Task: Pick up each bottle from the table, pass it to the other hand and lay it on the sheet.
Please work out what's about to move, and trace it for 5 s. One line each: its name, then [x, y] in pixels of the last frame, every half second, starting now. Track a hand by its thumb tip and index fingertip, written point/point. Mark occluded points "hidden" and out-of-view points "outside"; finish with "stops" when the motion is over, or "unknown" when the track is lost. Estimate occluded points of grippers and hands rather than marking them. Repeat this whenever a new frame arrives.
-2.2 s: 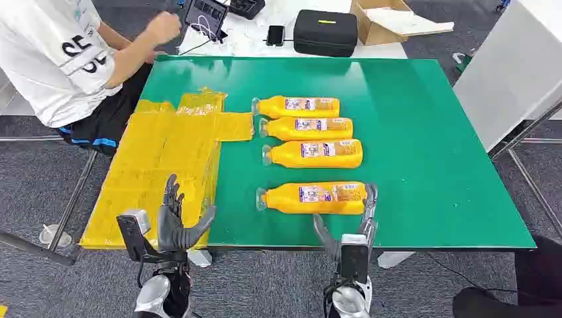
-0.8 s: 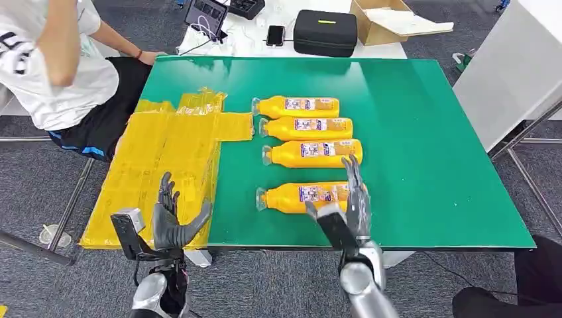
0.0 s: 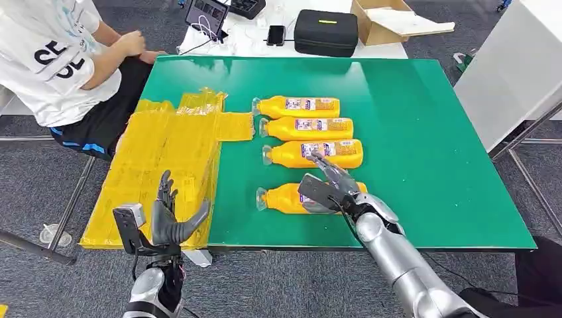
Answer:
orange detergent bottle: [313, 198] [313, 198] [313, 198] [313, 196] [310, 192] [308, 166] [305, 161] [277, 171] [253, 179] [242, 186] [232, 194]
orange detergent bottle: [314, 154] [314, 154] [314, 154] [314, 154] [314, 154] [323, 185] [327, 200] stops
left robot hand: [208, 201]/[168, 170] [207, 199]/[168, 169] [209, 200]/[171, 170] [213, 200]/[177, 170] [216, 201]/[181, 171] [213, 197]/[179, 165] [216, 197]/[185, 155] [226, 202]/[199, 150] [233, 206]/[209, 153] [238, 209]/[215, 157] [242, 212]/[222, 161]
right robot hand: [303, 204]/[307, 155] [312, 213]/[308, 164] [324, 215]/[315, 167] [328, 214]/[318, 172] [321, 213]/[314, 175] [306, 192]/[321, 151] [296, 192]/[325, 153] [274, 205]/[298, 163] [256, 212]/[273, 168] [247, 219]/[261, 175] [239, 225]/[248, 182]
person's right hand: [139, 33]/[144, 40] [130, 53]/[133, 59] [122, 50]/[127, 56] [170, 74]/[176, 80] [267, 133]/[273, 145] [285, 171]/[291, 182] [269, 126]/[279, 132] [160, 43]/[169, 47] [93, 19]/[101, 22] [88, 26]/[96, 28] [82, 33]/[91, 35]
person's left hand: [159, 54]/[167, 54] [158, 54]/[165, 53] [158, 54]/[166, 54] [157, 58]/[163, 58] [154, 61]/[158, 63] [157, 58]/[164, 58] [159, 55]/[167, 55] [154, 52]/[161, 56] [136, 45]/[143, 52] [111, 36]/[118, 43] [86, 26]/[94, 34]

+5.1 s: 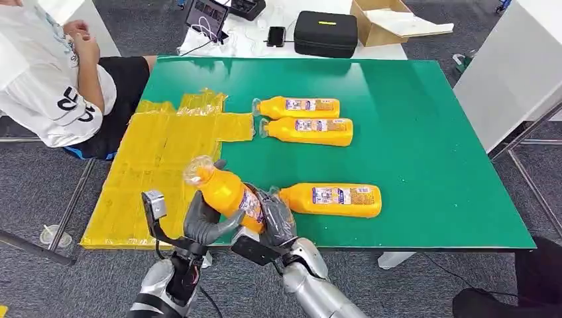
orange detergent bottle: [230, 196] [218, 206] [215, 206] [210, 206] [210, 204] [203, 191] [173, 164] [137, 134] [137, 143] [146, 163] [155, 176]
left robot hand: [243, 213]/[223, 162] [244, 217]/[228, 172] [240, 216]/[227, 172] [229, 207]/[216, 180] [230, 204]/[216, 180] [220, 188]/[205, 164] [192, 170]/[182, 139] [159, 151]/[158, 113] [159, 160]/[160, 125] [167, 177]/[170, 147] [176, 189]/[179, 160]
right robot hand: [237, 227]/[246, 184] [230, 235]/[232, 189] [228, 235]/[227, 188] [225, 235]/[218, 185] [224, 235]/[220, 184] [225, 223]/[236, 171] [254, 210]/[264, 150] [291, 198]/[295, 127] [294, 197]/[294, 124] [289, 200]/[285, 127] [285, 202]/[277, 129]
person's right hand: [81, 34]/[90, 36] [79, 42]/[89, 42] [78, 42]/[89, 42] [91, 33]/[101, 33] [90, 23]/[100, 27] [91, 18]/[103, 17] [89, 25]/[102, 25] [85, 34]/[100, 39] [85, 36]/[100, 42] [86, 36]/[101, 42] [83, 30]/[96, 37]
person's left hand: [81, 25]/[89, 32] outside outside [106, 40]/[116, 56] [99, 38]/[105, 53] [70, 13]/[85, 15] outside outside outside outside outside
second person's hand: outside outside outside outside outside outside outside [546, 266]/[530, 267] [548, 269]/[532, 270] [551, 273]/[535, 274] [554, 276]/[540, 279]

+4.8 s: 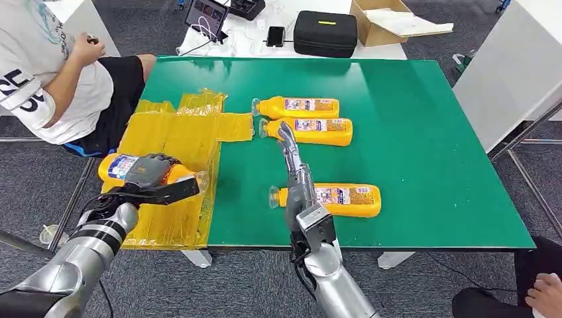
orange detergent bottle: [152, 174] [159, 179] [164, 184] [165, 185] [165, 186] [165, 186] [167, 172] [171, 138] [175, 104] [176, 97] [176, 97]
orange detergent bottle: [327, 199] [327, 199] [327, 199] [327, 199] [327, 199] [331, 198] [334, 197] [337, 199] [339, 201] [342, 202] [344, 204]
left robot hand: [172, 186]/[176, 160] [183, 192]/[183, 161] [188, 192]/[184, 157] [171, 166]/[156, 135] [154, 140]/[127, 112] [142, 144]/[96, 117] [137, 147]/[80, 120] [141, 148]/[85, 120] [145, 149]/[91, 120] [151, 152]/[99, 123] [157, 156]/[107, 127]
right robot hand: [286, 202]/[280, 128] [282, 203]/[272, 129] [277, 203]/[266, 131] [265, 197]/[267, 138] [253, 191]/[268, 144] [284, 200]/[294, 153] [309, 207]/[313, 159] [323, 211]/[324, 162] [337, 214]/[335, 165] [344, 219]/[340, 171] [348, 224]/[343, 178]
person's right hand: [86, 36]/[101, 42] [77, 21]/[90, 28] [73, 10]/[84, 18] [86, 15]/[99, 22] [98, 20]/[114, 26] [111, 45]/[128, 55] [116, 56]/[133, 68] [109, 45]/[124, 54] [102, 35]/[114, 41] [132, 42]/[144, 49] [171, 55]/[184, 62]
person's left hand: outside outside [88, 28]/[93, 46] [97, 35]/[101, 53] [105, 42]/[110, 61] [101, 44]/[107, 61] [99, 46]/[106, 62] [102, 47]/[108, 63] [105, 48]/[110, 65] [102, 49]/[110, 64] [99, 49]/[110, 64]
second person's hand: [552, 275]/[537, 277] [557, 276]/[545, 282] [560, 278]/[551, 286] outside outside outside outside outside outside outside outside

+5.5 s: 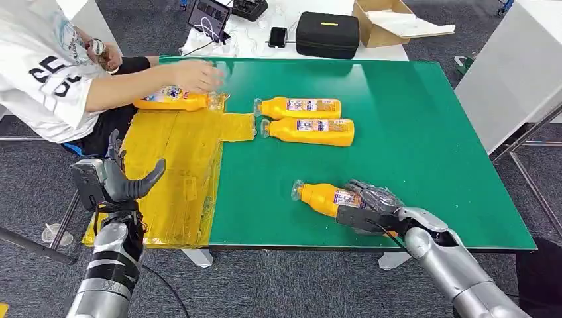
orange detergent bottle: [347, 206] [348, 186] [348, 167] [334, 159] [299, 167] [227, 187] [214, 195] [217, 196] [220, 194] [219, 194] [207, 184]
orange detergent bottle: [308, 131] [316, 155] [324, 180] [329, 194] stops
left robot hand: [163, 160]/[116, 130] [181, 170]/[147, 136] [198, 181]/[178, 141] [215, 195]/[206, 148] [230, 214]/[228, 156] [244, 215]/[244, 164] [238, 213]/[239, 165] [242, 209]/[235, 164] [246, 208]/[236, 164] [242, 206]/[237, 172] [229, 191]/[223, 165]
right robot hand: [353, 228]/[346, 184] [347, 211]/[356, 169] [341, 193]/[366, 154] [325, 187]/[357, 149] [294, 199]/[319, 158] [241, 223]/[247, 173] [228, 231]/[235, 180] [229, 230]/[236, 182] [230, 231]/[238, 182] [227, 230]/[237, 181] [227, 222]/[243, 169]
person's right hand: [211, 67]/[223, 76] [240, 109]/[251, 118] [269, 152]/[278, 161] [243, 132]/[252, 141] [136, 19]/[146, 26] [90, 25]/[104, 25] outside outside [90, 22]/[104, 27] stops
person's left hand: [95, 49]/[109, 63] [109, 53]/[122, 66] [124, 56]/[135, 69] [125, 53]/[134, 66] [105, 42]/[113, 54] [98, 46]/[104, 58] [82, 38]/[93, 51] [83, 40]/[96, 51] [90, 50]/[99, 57] stops

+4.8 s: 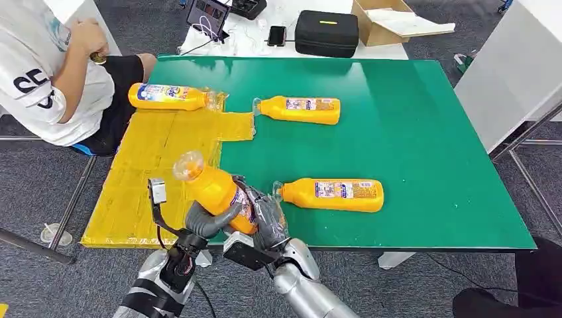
orange detergent bottle: [218, 194] [191, 170] [139, 134] [150, 134] [167, 165] [166, 180] [168, 184] [170, 185] [167, 137] [166, 116] [166, 115]
left robot hand: [240, 205]/[237, 177] [212, 170]/[202, 147] [166, 134]/[121, 119] [169, 154]/[162, 112] [181, 182]/[185, 151] [186, 193]/[185, 167] [191, 202]/[195, 161] [198, 189]/[205, 156] [143, 155]/[107, 130] [128, 153]/[71, 128] [137, 163]/[78, 137]
right robot hand: [226, 229]/[235, 180] [229, 212]/[255, 153] [279, 211]/[297, 138] [280, 206]/[291, 131] [275, 207]/[277, 134] [268, 207]/[268, 139] [263, 206]/[259, 142] [261, 206]/[256, 144] [270, 195]/[279, 150] [289, 192]/[303, 154] [308, 202]/[317, 160]
person's right hand: [89, 21]/[99, 26] [89, 21]/[100, 26] [90, 25]/[103, 28] [90, 25]/[103, 28] [90, 28]/[104, 31] [103, 47]/[119, 53] [120, 137]/[118, 147] [135, 153]/[130, 171] [133, 115]/[136, 125] [198, 93]/[204, 103] [273, 92]/[275, 104]
person's left hand: [91, 51]/[100, 58] [91, 51]/[100, 58] [93, 52]/[102, 59] [93, 52]/[102, 59] [90, 48]/[100, 56] [82, 39]/[102, 47] [83, 46]/[98, 53] [79, 47]/[95, 53] [83, 49]/[99, 55] [89, 52]/[104, 58] [98, 47]/[115, 53]
second person's hand: outside outside [560, 286]/[553, 295] [551, 270]/[537, 271] [548, 274]/[532, 275] [554, 278]/[538, 278] [561, 281]/[556, 289] outside outside outside outside

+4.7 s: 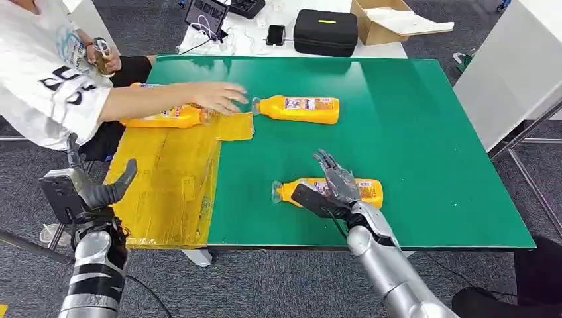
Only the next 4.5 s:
orange detergent bottle: [329, 194] [329, 194] [329, 192] [328, 191] [323, 191] [308, 187] [298, 161] [294, 140] [278, 156] [262, 172]
orange detergent bottle: [298, 109] [298, 109] [299, 109] [299, 109] [298, 110] [301, 127] [311, 155] [319, 182] [323, 190] [327, 198]
left robot hand: [133, 160]/[73, 134] [143, 164]/[86, 137] [155, 165]/[104, 138] [166, 167]/[120, 139] [177, 167]/[134, 139] [184, 167]/[143, 140] [180, 169]/[140, 144] [182, 177]/[146, 148] [204, 192]/[179, 153] [225, 208]/[211, 157]
right robot hand: [299, 193]/[313, 155] [318, 205]/[322, 161] [343, 208]/[337, 163] [356, 205]/[348, 164] [350, 206]/[345, 170] [335, 204]/[330, 171] [320, 189]/[326, 154] [306, 180]/[329, 139] [289, 194]/[312, 155] [272, 209]/[295, 172]
person's right hand: [241, 89]/[249, 101] [274, 92]/[276, 104] [275, 92]/[277, 104] [275, 92]/[276, 104] [274, 93]/[275, 105] [272, 114]/[275, 129] [278, 141]/[278, 157] [282, 166]/[281, 183] [276, 175]/[276, 191] [269, 184]/[271, 200]
person's left hand: [91, 54]/[107, 61] [102, 46]/[118, 52] [107, 45]/[122, 51] [106, 45]/[121, 51] [105, 47]/[121, 53] [110, 55]/[125, 61] [117, 53]/[130, 60] [120, 48]/[133, 55] [117, 45]/[131, 53] [115, 43]/[129, 51]

